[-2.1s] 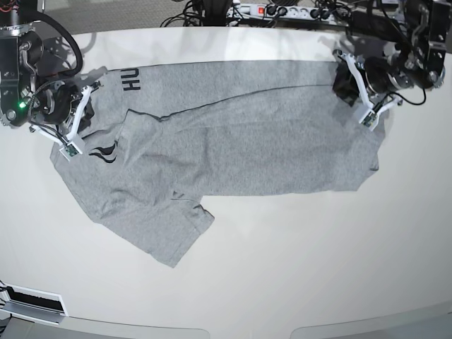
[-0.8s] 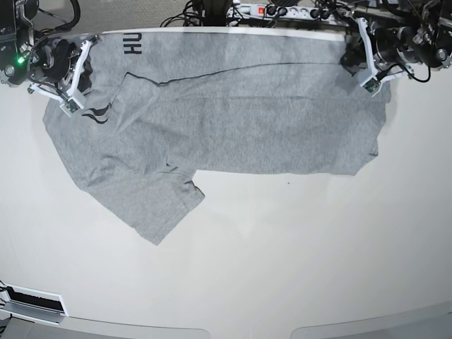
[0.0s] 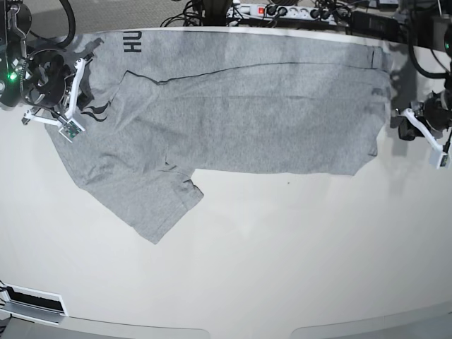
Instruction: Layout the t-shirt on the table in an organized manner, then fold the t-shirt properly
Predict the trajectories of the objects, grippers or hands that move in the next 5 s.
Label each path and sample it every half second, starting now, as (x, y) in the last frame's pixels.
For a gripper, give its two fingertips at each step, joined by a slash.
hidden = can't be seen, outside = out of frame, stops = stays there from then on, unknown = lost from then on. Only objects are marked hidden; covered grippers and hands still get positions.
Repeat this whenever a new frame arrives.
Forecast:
robot's left gripper: (409, 134)/(409, 134) (387, 155)/(387, 155) (384, 161)/(384, 161) (380, 163)/(380, 163) (377, 156)/(377, 155) (394, 172)/(394, 172) (389, 195)/(389, 195) (369, 150)/(369, 150) (372, 162)/(372, 162) (390, 191)/(390, 191) (407, 167)/(389, 170)

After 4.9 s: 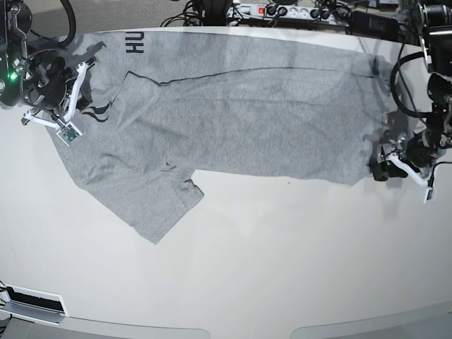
grey t-shirt: (208, 119) (208, 119) (209, 119) (213, 122) (213, 122) (214, 123) (218, 133) (223, 160) (222, 151) (221, 137) (227, 138)
robot's left gripper: (403, 171)/(384, 173) (392, 162)/(374, 165) (362, 171)/(356, 171) (364, 175)/(363, 176) (364, 175)/(362, 175) (364, 176)/(362, 176) (378, 196)/(376, 196) (371, 224)/(370, 224) (388, 194)/(387, 195) (387, 163)/(386, 163) (396, 173)/(395, 173)
robot's right gripper: (88, 105)/(87, 106) (88, 105)/(87, 106) (92, 105)/(91, 105) (87, 172)/(57, 181) (95, 194)/(71, 190) (97, 185)/(95, 184) (91, 217)/(90, 217) (95, 238)/(93, 239) (81, 204)/(79, 205) (77, 178)/(76, 179) (66, 163)/(64, 164)

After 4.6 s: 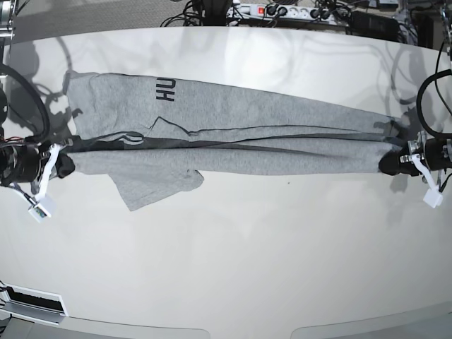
grey t-shirt: (221, 134) (228, 139) (236, 145) (233, 148) (231, 138) (222, 126) (224, 127) (225, 127) (227, 127) (226, 127) (227, 122)
robot's left gripper: (389, 163)/(387, 163) (399, 180)/(397, 180) (404, 204)/(403, 204) (404, 202)/(403, 203) (398, 185)/(397, 185) (398, 146)/(397, 146) (399, 151)/(397, 150) (399, 157)/(386, 157) stops
robot's right gripper: (77, 171)/(76, 173) (68, 164)/(66, 165) (73, 177)/(72, 178) (67, 205)/(65, 206) (74, 186)/(73, 187) (76, 162)/(74, 163) (75, 162)/(74, 163) (92, 197)/(66, 206) (139, 186)/(112, 185) (160, 182)/(159, 183) (160, 149)/(158, 150)

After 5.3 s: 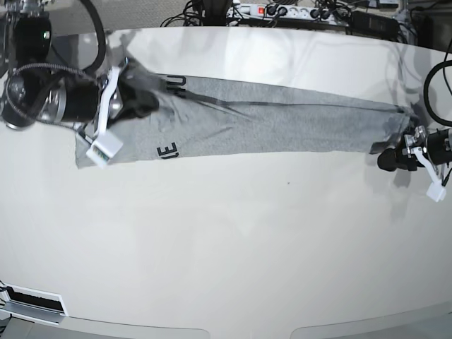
grey t-shirt: (227, 119) (229, 120) (229, 120) (229, 120) (230, 129) (231, 128) (240, 126) (249, 126) (237, 127) (221, 128) (215, 128)
robot's left gripper: (398, 160)/(385, 160) (398, 160)/(385, 160) (400, 162)/(386, 163) (433, 164)/(421, 169) (422, 139)/(407, 141) (398, 133)/(384, 135) (412, 137)/(409, 137) (404, 147)/(402, 148) (366, 158)/(365, 158) (306, 176)/(304, 175) (269, 166)/(261, 163)
robot's right gripper: (159, 107)/(158, 109) (144, 121)/(142, 123) (110, 135)/(89, 144) (142, 120)/(141, 121) (137, 115)/(136, 115) (138, 117)/(137, 117) (142, 124)/(141, 124) stops

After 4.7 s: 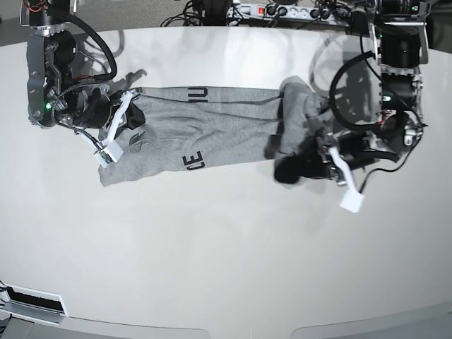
grey t-shirt: (215, 129) (215, 128) (214, 127) (214, 127) (214, 127) (211, 128) (209, 129) (206, 131) (223, 129) (226, 129) (222, 128)
robot's left gripper: (287, 173)/(285, 172) (264, 164)/(257, 159) (348, 195)/(348, 195) (396, 164)/(396, 164) (396, 166)/(396, 166) (396, 166)/(396, 166) (393, 165)/(393, 165) (392, 166)/(392, 166) (380, 154)/(380, 154) (266, 108)/(266, 107) (240, 66)/(240, 66)
robot's right gripper: (143, 125)/(142, 126) (148, 132)/(136, 138) (103, 179)/(83, 184) (118, 142)/(97, 141) (125, 134)/(122, 133) (68, 157)/(66, 158) (141, 157)/(138, 160) (274, 151)/(267, 161) (260, 181)/(236, 211) (199, 200)/(198, 201) (188, 161)/(187, 162)

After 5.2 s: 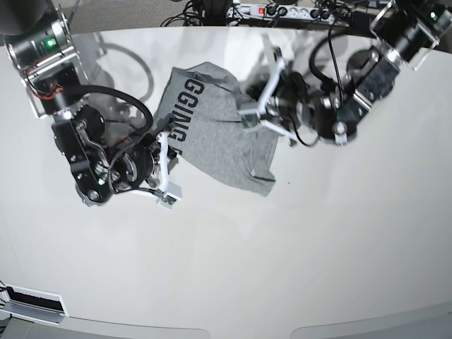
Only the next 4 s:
robot's left gripper: (261, 94)/(261, 94) (270, 151)/(269, 151) (270, 174)/(270, 173) (302, 102)/(302, 102) outside outside outside (311, 1)/(311, 1) unknown
robot's right gripper: (181, 149)/(180, 149) (187, 115)/(186, 116) (163, 148)/(162, 149) (126, 105)/(125, 106) (99, 18)/(98, 19) outside outside outside unknown

